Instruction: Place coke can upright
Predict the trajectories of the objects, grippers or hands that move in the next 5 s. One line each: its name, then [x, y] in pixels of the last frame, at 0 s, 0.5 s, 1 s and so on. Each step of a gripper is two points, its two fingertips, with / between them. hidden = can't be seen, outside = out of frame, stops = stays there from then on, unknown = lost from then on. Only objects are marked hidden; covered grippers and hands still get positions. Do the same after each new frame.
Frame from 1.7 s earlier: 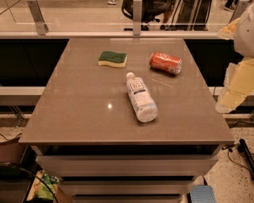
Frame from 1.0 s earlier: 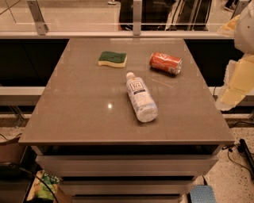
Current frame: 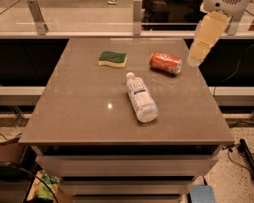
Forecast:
robot gripper: [192, 64]/[196, 41] [188, 61]/[192, 40] [184, 59]/[188, 39] [179, 57]/[184, 38] [175, 56]/[180, 38] [171, 55]/[176, 39] [166, 57]/[172, 41] [163, 61]/[169, 44] [160, 65]/[167, 48] [156, 70]/[164, 52] [153, 73]/[161, 54]

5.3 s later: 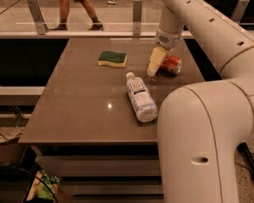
red coke can: [166, 63] [166, 63] [165, 65] [164, 65] [164, 65] [163, 64] [166, 61] [169, 57] [173, 52] [171, 48] [167, 44]
robot gripper: [150, 75]/[160, 55] [151, 75]/[160, 56] [153, 73]/[159, 59] [153, 72]/[158, 60] [152, 71]/[158, 60] [152, 71]/[158, 60] [154, 67]/[159, 56] [157, 62]/[162, 52] [160, 57]/[165, 47] [158, 52]/[163, 42] [154, 46]/[158, 37]

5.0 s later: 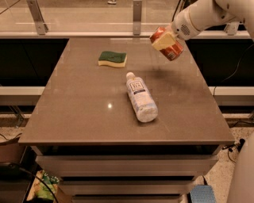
red coke can: [167, 44] [164, 43] [165, 43] [166, 45] [167, 48] [164, 48] [162, 48] [162, 48] [164, 50] stops

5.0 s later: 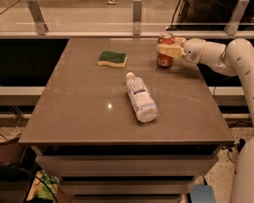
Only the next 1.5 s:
robot gripper: [158, 47]/[162, 38] [158, 47]/[162, 38] [156, 50]/[162, 38] [154, 54]/[162, 37]

